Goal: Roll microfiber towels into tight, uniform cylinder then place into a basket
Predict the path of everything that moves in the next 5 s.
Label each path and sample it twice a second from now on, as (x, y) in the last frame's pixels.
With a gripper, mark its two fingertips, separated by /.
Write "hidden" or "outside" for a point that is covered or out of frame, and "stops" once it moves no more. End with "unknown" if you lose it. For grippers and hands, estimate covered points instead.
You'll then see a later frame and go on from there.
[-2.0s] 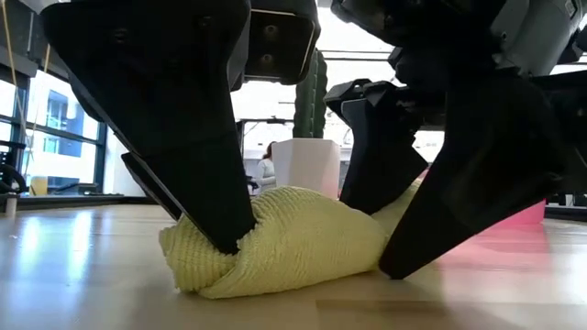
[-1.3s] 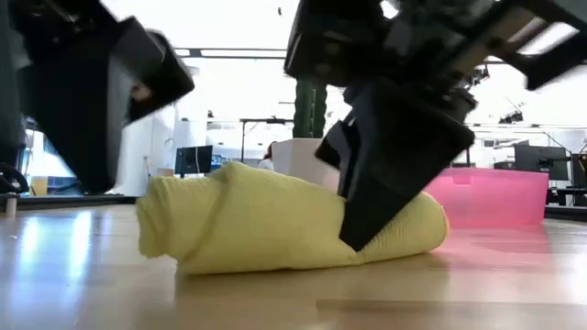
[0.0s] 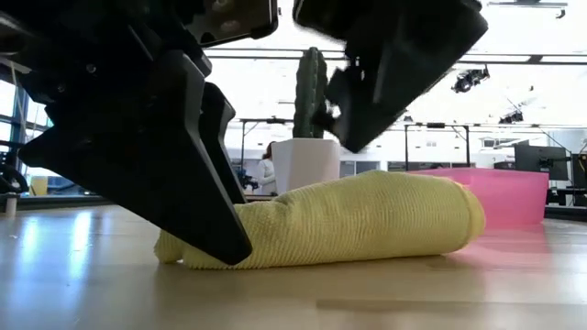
yellow microfiber towel: (328, 223) (327, 224) (317, 227) (343, 196) (394, 142) (420, 117) (417, 142) (421, 186) (422, 197) stops
robot's left gripper: (236, 237)/(224, 253) (233, 242)/(223, 257) (229, 245)/(220, 260) (214, 213)/(200, 219) (178, 175)/(156, 173) (183, 153)/(165, 151) (175, 158)/(158, 161) (168, 162)/(150, 167) (187, 167)/(176, 172) (186, 169)/(175, 174) outside
robot's right gripper: (395, 108)/(364, 145) (360, 192)/(325, 176) (335, 263)/(306, 231) (344, 269)/(338, 263) (384, 171)/(383, 170) (424, 107)/(424, 106) (417, 150)/(417, 150) (425, 204)/(425, 203) (414, 205)/(422, 200) (409, 155)/(421, 157) (416, 75)/(421, 86)

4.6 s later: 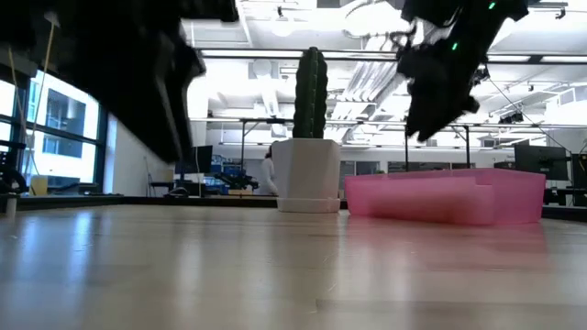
robot's left gripper: (189, 149)/(179, 152) outside outside outside outside outside (119, 62)/(117, 50) (120, 80)/(110, 64) (126, 76)/(112, 62) (158, 87)/(155, 80) (158, 98)/(158, 95)
robot's right gripper: (407, 139)/(419, 144) (420, 71)/(424, 83) (423, 63)/(422, 80) (435, 78)/(433, 97) (440, 96)/(437, 107) (447, 140)/(447, 147) (462, 156)/(453, 156) (481, 159)/(463, 162) (481, 137)/(464, 143) (483, 59)/(465, 79) (492, 19)/(473, 45)

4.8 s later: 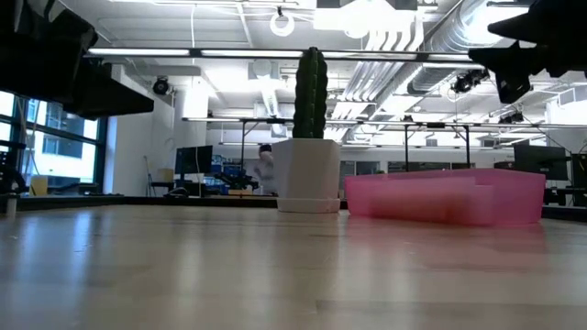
robot's left gripper: (158, 98)/(158, 95) (158, 98)/(158, 95) (158, 88)/(158, 82) (161, 89)/(166, 84) (151, 100)/(160, 97) (135, 105)/(146, 103) stops
robot's right gripper: (489, 29)/(470, 53) (494, 19)/(475, 45) (472, 61)/(461, 80) (450, 82)/(449, 95) (449, 102)/(458, 111) (469, 112)/(483, 118) (473, 113)/(488, 119) stops

